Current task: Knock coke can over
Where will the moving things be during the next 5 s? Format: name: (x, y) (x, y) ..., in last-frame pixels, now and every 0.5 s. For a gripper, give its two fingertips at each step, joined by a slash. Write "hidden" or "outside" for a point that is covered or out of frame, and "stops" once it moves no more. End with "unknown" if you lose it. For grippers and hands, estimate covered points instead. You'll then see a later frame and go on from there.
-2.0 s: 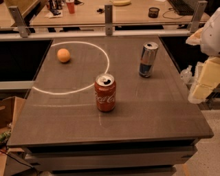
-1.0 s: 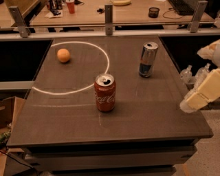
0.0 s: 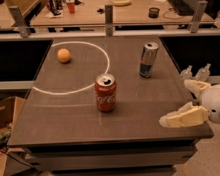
robot gripper: (161, 122)/(185, 83) (155, 117)/(175, 72) (150, 119)/(171, 72) (143, 123)/(165, 75) (128, 123)/(151, 76) (113, 124)/(137, 78) (104, 119)/(129, 75) (98, 113)/(122, 70) (91, 109)/(115, 67) (89, 97)/(104, 70) (88, 91)/(99, 71)

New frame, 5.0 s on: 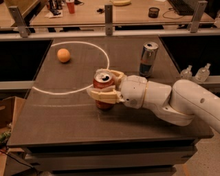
red Coca-Cola can: (104, 90) (104, 78) (104, 59) (104, 53) (102, 53) (99, 56) (89, 65) (86, 73) (88, 78) (92, 83) (98, 90)
robot gripper: (88, 91)/(99, 71) (89, 80)/(96, 61) (89, 65)/(93, 42) (91, 67)/(89, 42) (92, 73)/(84, 46) (92, 77)/(80, 51) (88, 87)/(70, 66) (94, 91)/(68, 76) (97, 93)/(70, 82) (102, 95)/(74, 87) (108, 101)/(81, 95)

